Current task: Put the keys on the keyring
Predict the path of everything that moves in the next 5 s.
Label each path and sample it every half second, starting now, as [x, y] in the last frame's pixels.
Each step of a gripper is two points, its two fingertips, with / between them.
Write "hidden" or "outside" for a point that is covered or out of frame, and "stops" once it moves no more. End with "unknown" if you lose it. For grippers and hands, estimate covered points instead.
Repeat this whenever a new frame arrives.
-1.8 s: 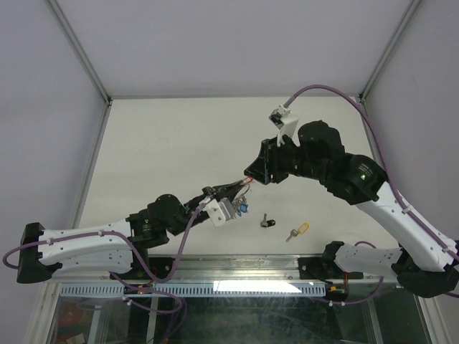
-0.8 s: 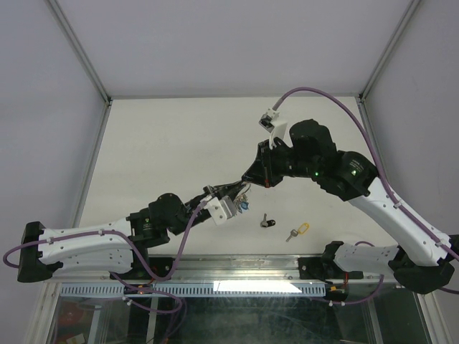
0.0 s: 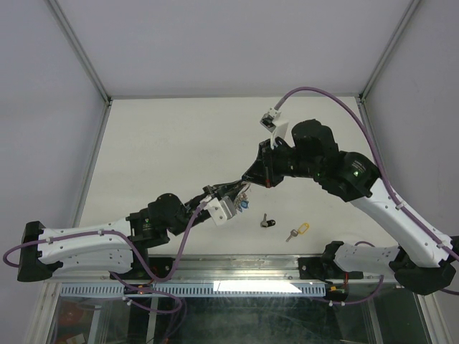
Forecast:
large metal keyring with tagged keys: [241, 197] [242, 197] [242, 197] [240, 196] [234, 194] [225, 192] [223, 192] [224, 192] [224, 192] [227, 195] [230, 198]
key with black tag: [268, 221] [268, 221] [268, 221] [268, 221] [268, 221] [268, 221] [268, 221] [268, 221] [268, 221] [259, 198] [261, 187]
robot's left gripper: [244, 180]/[245, 182] [244, 179]/[246, 182] [244, 180]/[245, 181] [242, 183]/[242, 184] [235, 182]/[236, 184] [224, 179]/[224, 180] [223, 180]/[223, 181] [223, 180]/[224, 182] [224, 181]/[224, 182] [227, 183]/[227, 184] [232, 187]/[232, 188]
robot's right gripper: [243, 177]/[243, 177] [244, 177]/[244, 177] [244, 177]/[247, 175] [257, 168]/[266, 164] [261, 179]/[272, 175] [263, 214]/[273, 211] [259, 220]/[265, 218] [261, 223]/[264, 222] [263, 220]/[263, 220] [260, 188]/[260, 188] [261, 183]/[261, 183]

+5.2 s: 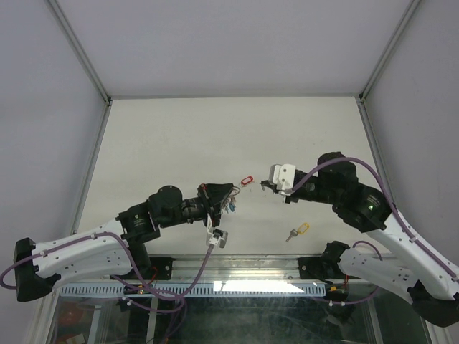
large metal keyring with tagged keys: [231, 199] [235, 203] [237, 204] [236, 205] [236, 206] [235, 208] [234, 209] stops
key with black tag: [263, 186] [257, 184] [249, 198] hidden hidden hidden hidden hidden hidden hidden hidden
robot's left gripper: [233, 187]/[233, 188] [239, 193]/[239, 194] [241, 195]/[241, 196] [242, 195]/[241, 196] [242, 195]/[241, 196] [241, 196]/[241, 197] [240, 199]/[240, 199] stops
robot's right gripper: [262, 183]/[262, 183] [259, 180]/[259, 180] [249, 193]/[249, 193] [246, 197]/[246, 197] [244, 194]/[244, 194] [242, 197]/[242, 197] [241, 203]/[241, 203] [242, 208]/[242, 208] [243, 209]/[243, 209] [244, 209]/[244, 209] [247, 207]/[247, 207]

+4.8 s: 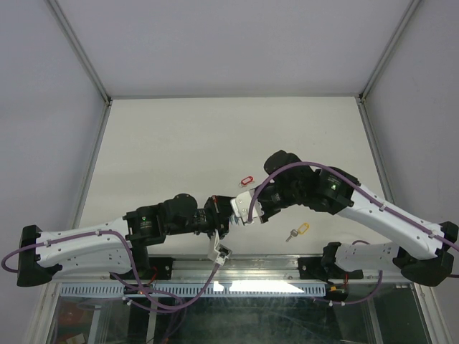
robot's right gripper: [245, 207]/[245, 207] [246, 203]/[246, 203] [248, 197]/[248, 197] [244, 200]/[244, 200] [242, 201]/[242, 201] [241, 205]/[241, 205] [241, 203]/[241, 203] [244, 201]/[244, 201] [244, 202]/[244, 202] [243, 207]/[243, 207] [243, 211]/[243, 211]

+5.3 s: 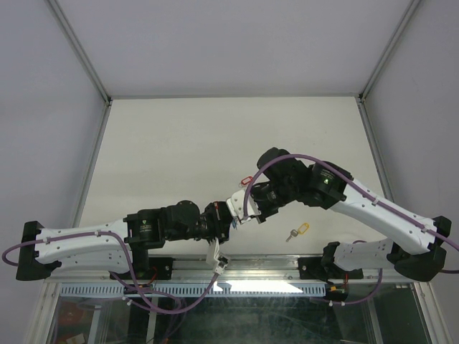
large metal keyring with tagged keys: [234, 214] [234, 215] [235, 214] [237, 211] [239, 206] [237, 202] [232, 201] [231, 201] [231, 203] [235, 199] [249, 181]
key with black tag: hidden hidden hidden hidden [245, 206] [244, 203] [236, 203] [232, 207] [232, 208] [236, 205] [248, 187]
robot's left gripper: [241, 205]/[240, 205] [241, 206]/[241, 207] [241, 204]/[241, 204] [242, 198]/[241, 199] [239, 194]/[239, 195] [240, 192]/[240, 194] [232, 188]/[232, 189] [226, 188]/[226, 190] [227, 190]/[228, 192] [227, 191]/[228, 193] [207, 186]/[212, 192]
robot's right gripper: [243, 213]/[243, 213] [243, 217]/[243, 217] [244, 221]/[244, 221] [246, 212]/[246, 212] [247, 209]/[246, 203] [252, 194]/[254, 187] [251, 197]/[254, 189] [244, 199]/[247, 188] [234, 197]/[238, 182] [231, 189]/[231, 189] [256, 167]/[256, 167]

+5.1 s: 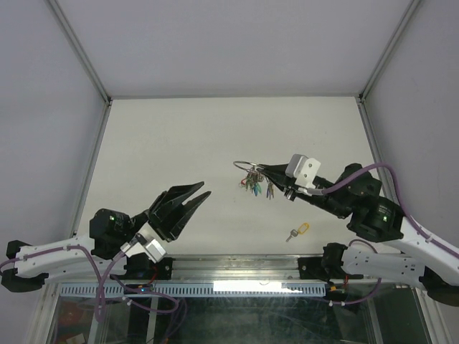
large metal keyring with tagged keys: [252, 176] [248, 196] [248, 197] [247, 196] [244, 184] [236, 169] [232, 163] stops
key with black tag: [252, 183] [248, 205] [244, 203] [239, 200] [235, 190] [227, 177] [224, 174] stops
robot's left gripper: [207, 185]/[211, 192] [228, 188]/[233, 197] [238, 192]/[240, 196] [239, 188]/[239, 189] [236, 174]/[237, 176] [225, 157]/[226, 158] [220, 149]/[221, 150] [222, 151]/[222, 152] stops
robot's right gripper: [257, 166]/[258, 166] [251, 187]/[251, 187] [249, 192]/[249, 192] [254, 191]/[257, 179] [257, 190]/[260, 181] [250, 183]/[254, 175] [245, 174]/[247, 166] [233, 173]/[234, 171] [233, 171]/[234, 168] stops

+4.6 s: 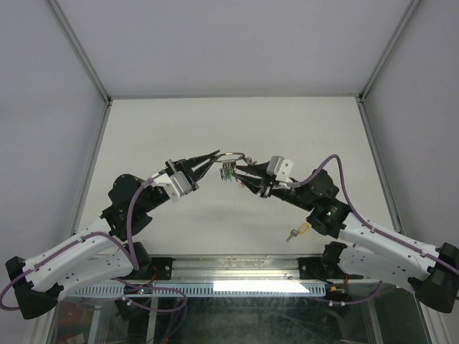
large metal keyring with tagged keys: [232, 164] [233, 164] [234, 165] [234, 165] [234, 162] [231, 156] [228, 151] stops
key with black tag: [222, 172] [223, 173] [223, 173] [223, 173] [222, 171] [221, 167] [219, 163] stops
robot's left gripper: [221, 152]/[222, 153] [222, 153]/[223, 155] [223, 154]/[224, 156] [223, 154]/[224, 155] [222, 151]/[223, 152] [220, 144]/[221, 145] [219, 140]/[220, 141] stops
robot's right gripper: [233, 172]/[235, 166] [233, 171]/[236, 165] [240, 169]/[244, 162] [249, 170]/[253, 164] [250, 172]/[256, 162] [248, 168]/[257, 154] [243, 156]/[250, 147] [245, 152]/[249, 146] [243, 150]/[248, 144] [246, 147]/[250, 141] [245, 146]/[250, 140]

